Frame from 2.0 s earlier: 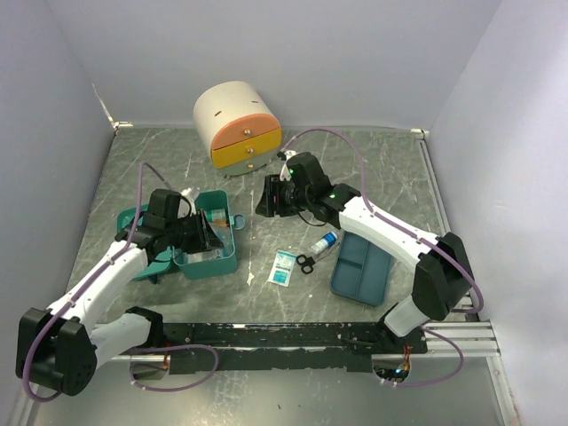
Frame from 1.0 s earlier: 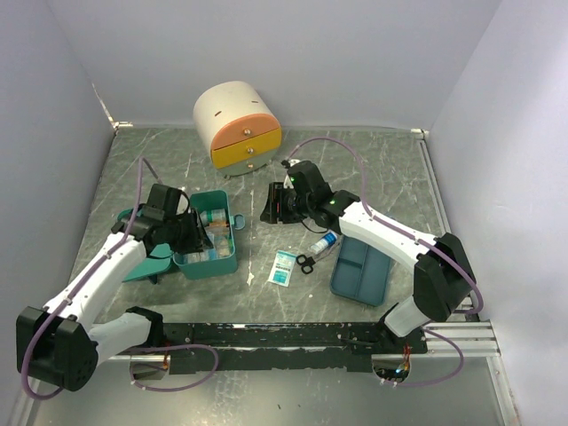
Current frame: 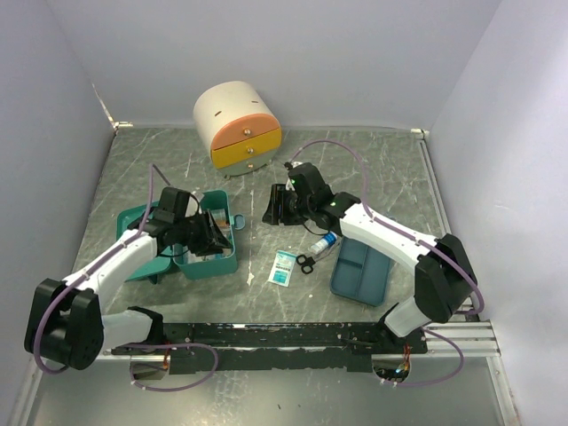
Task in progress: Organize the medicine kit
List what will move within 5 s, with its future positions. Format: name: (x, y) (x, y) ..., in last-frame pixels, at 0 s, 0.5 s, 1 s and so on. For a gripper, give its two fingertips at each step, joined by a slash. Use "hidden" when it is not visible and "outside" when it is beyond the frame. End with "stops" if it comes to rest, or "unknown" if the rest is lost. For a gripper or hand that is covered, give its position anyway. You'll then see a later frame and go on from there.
white bottle with blue label: (324, 242) (324, 242) (324, 242) (324, 242) (324, 242) (308, 225) (279, 200) (252, 207) (229, 214) (219, 209) (191, 230)
robot's left gripper: (222, 251)/(230, 246) (211, 236)/(223, 233) (176, 205)/(198, 206) (167, 206)/(192, 207) (170, 207)/(194, 206) (179, 208)/(201, 206) (217, 216)/(230, 212) (228, 214)/(234, 207) (227, 208)/(229, 204) (218, 202)/(223, 200) (190, 225)/(198, 224)
robot's right gripper: (264, 219)/(277, 219) (287, 207)/(301, 210) (319, 231)/(332, 238) (321, 238)/(334, 247) (321, 241)/(331, 248) (317, 234)/(323, 237) (272, 201)/(277, 201) (231, 211)/(233, 209) (227, 216)/(229, 214) (237, 212)/(247, 207) (253, 204)/(268, 202)

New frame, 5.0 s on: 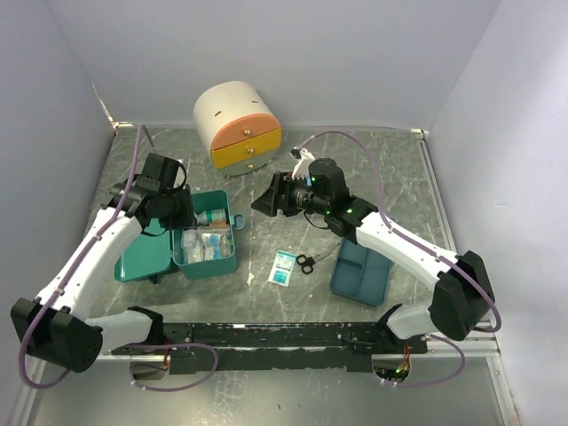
robot's left gripper: (189, 226)/(196, 225) (182, 227)/(189, 226) (182, 227)/(189, 226) (184, 228)/(191, 227) (179, 230)/(192, 229) (181, 232)/(191, 232) (182, 238)/(185, 238) (181, 232)/(181, 232) (178, 218)/(178, 218) (176, 226)/(183, 226) (183, 225)/(183, 225)
robot's right gripper: (253, 205)/(268, 203) (266, 199)/(282, 200) (271, 201)/(286, 204) stops

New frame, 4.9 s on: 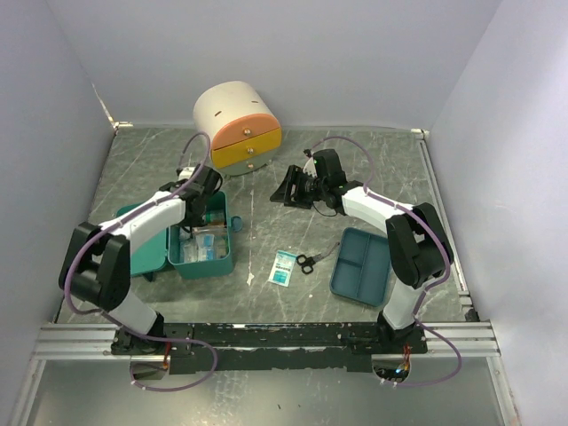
dark teal divided tray: (362, 266) (362, 266) (362, 266) (362, 266) (362, 266) (362, 266) (353, 259) (346, 252) stops
robot's left gripper: (181, 223)/(182, 223) (185, 227)/(186, 227) (178, 208)/(187, 207) (169, 187)/(196, 186) (174, 192)/(201, 191) (170, 192)/(197, 191) (168, 192)/(195, 191) (163, 192)/(191, 190) (161, 192)/(189, 191) stops
robot's right gripper: (271, 199)/(284, 203) (273, 197)/(286, 202) (311, 191)/(326, 198) (345, 238)/(372, 252) (339, 246)/(368, 258) (328, 245)/(353, 253) (315, 234)/(336, 239) (305, 213)/(326, 217) (371, 196)/(396, 210) (378, 211)/(399, 227) (381, 216)/(395, 228)

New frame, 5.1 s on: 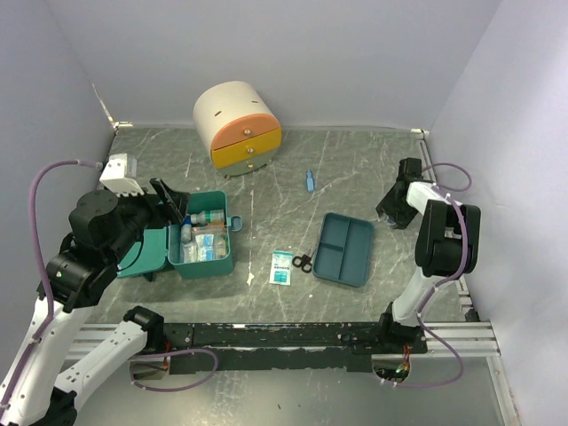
small clear tape roll: (390, 220) (387, 214) hidden hidden (337, 229) stops
robot's left gripper: (160, 195)/(188, 193) (160, 195)/(188, 193) (167, 193)/(194, 191) (164, 192)/(191, 190) (161, 192)/(189, 190) (162, 193)/(190, 191) (162, 192)/(191, 191) (162, 193)/(190, 192) (157, 194)/(184, 190) (153, 218)/(178, 219) (147, 228)/(172, 229)
robot's right gripper: (382, 217)/(394, 227) (382, 210)/(393, 219) (345, 207)/(359, 212) (332, 225)/(347, 226) (326, 228)/(346, 226) (330, 229)/(339, 229) (326, 232)/(339, 233) (326, 223)/(344, 224) (296, 233)/(311, 234) (291, 270)/(305, 268) (283, 272)/(295, 270)

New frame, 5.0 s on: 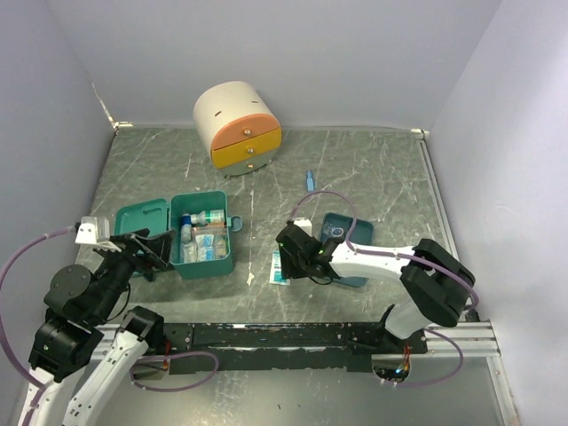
white and teal packet: (280, 268) (280, 266) (282, 264) (298, 254) (328, 257) (331, 260) stops
robot's right gripper: (283, 272)/(296, 271) (282, 265)/(289, 264) (283, 262)/(285, 262) (303, 244)/(304, 244) (339, 254)/(341, 254) (335, 257)/(336, 257) (330, 259)/(331, 259) (331, 257)/(341, 257) (324, 259)/(335, 259) (324, 254)/(338, 255) (301, 249)/(316, 249)

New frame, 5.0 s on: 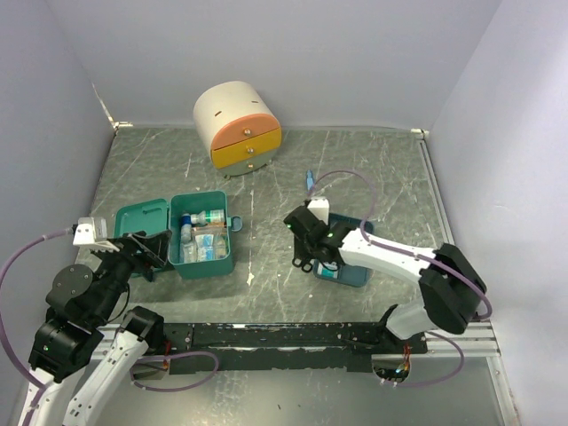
black-handled scissors: (306, 256) (306, 256) (303, 250) (300, 246) (299, 243) (305, 247) (324, 246) (351, 244) (362, 251) (360, 256) (353, 255)
robot's right gripper: (301, 249)/(316, 249) (300, 254)/(311, 254) (302, 250)/(316, 252) (298, 238)/(305, 239) (298, 231)/(302, 231) (307, 236)/(310, 236) (312, 229)/(315, 230) (358, 226)/(362, 227) (372, 238)/(375, 239) (370, 244)/(373, 245) (353, 242)/(356, 243)

